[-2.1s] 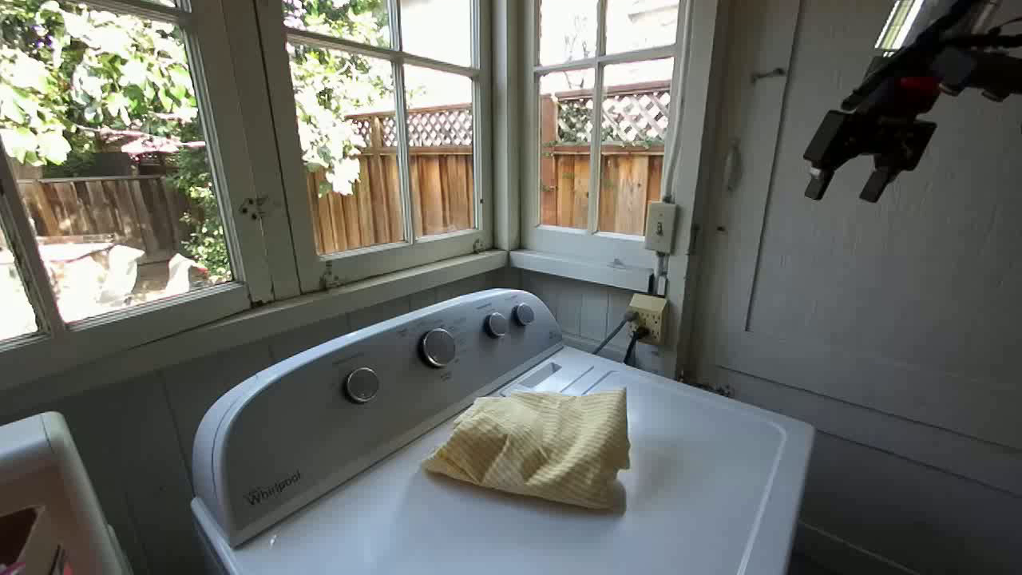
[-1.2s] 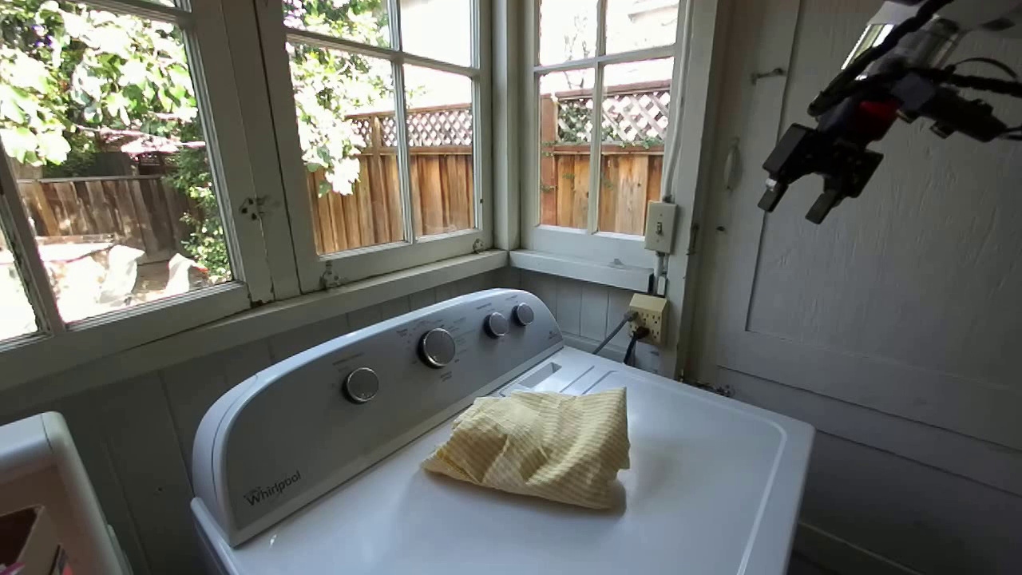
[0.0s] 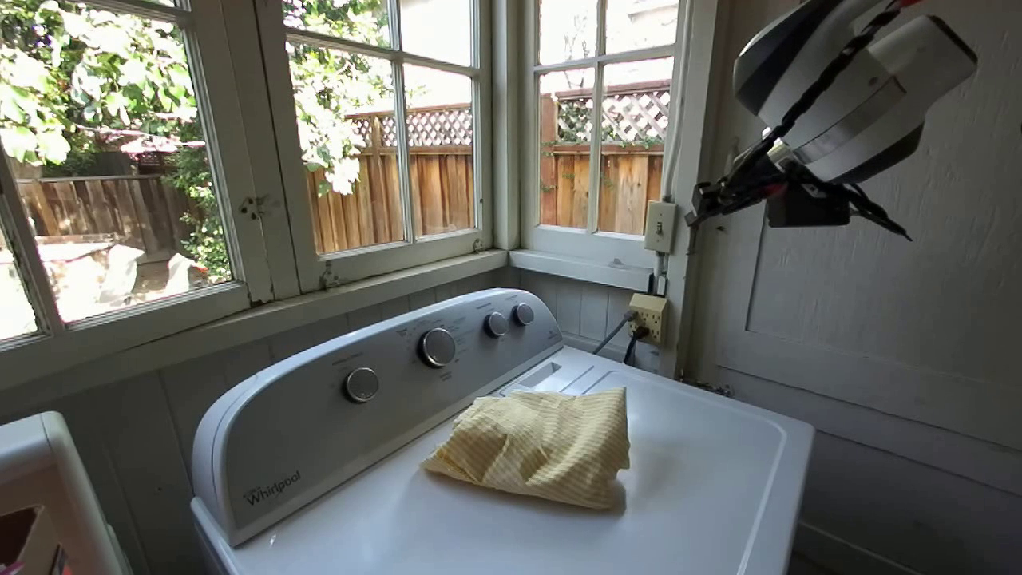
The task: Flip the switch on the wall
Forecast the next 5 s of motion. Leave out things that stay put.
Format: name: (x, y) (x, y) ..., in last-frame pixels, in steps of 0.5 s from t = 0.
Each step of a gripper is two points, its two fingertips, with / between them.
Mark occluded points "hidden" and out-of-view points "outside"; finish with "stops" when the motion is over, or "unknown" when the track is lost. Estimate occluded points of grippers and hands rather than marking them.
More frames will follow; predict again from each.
gripper: (689, 222)/(687, 222) (683, 218)/(682, 218) (666, 231)/(665, 231) (668, 231)/(667, 231) (666, 235)/(666, 235) (665, 244)/(665, 244) (651, 247)/(651, 247) (650, 248)/(649, 248) (645, 243)/(644, 243) stops

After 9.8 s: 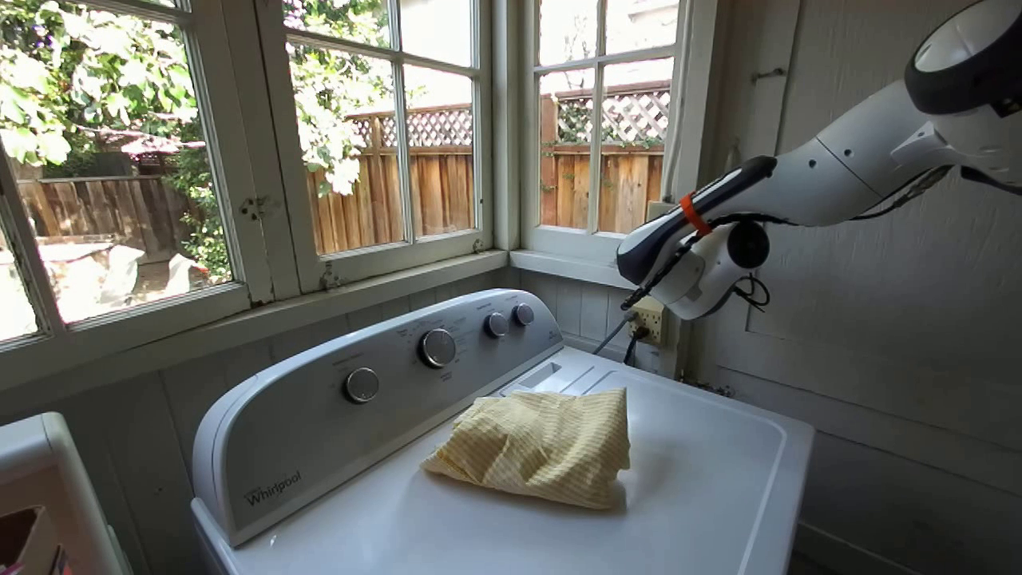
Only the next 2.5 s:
gripper: (653, 244)/(653, 244) (655, 240)/(654, 240) (658, 236)/(658, 236) (653, 244)/(653, 244) (658, 243)/(658, 243) (717, 235)/(700, 240)

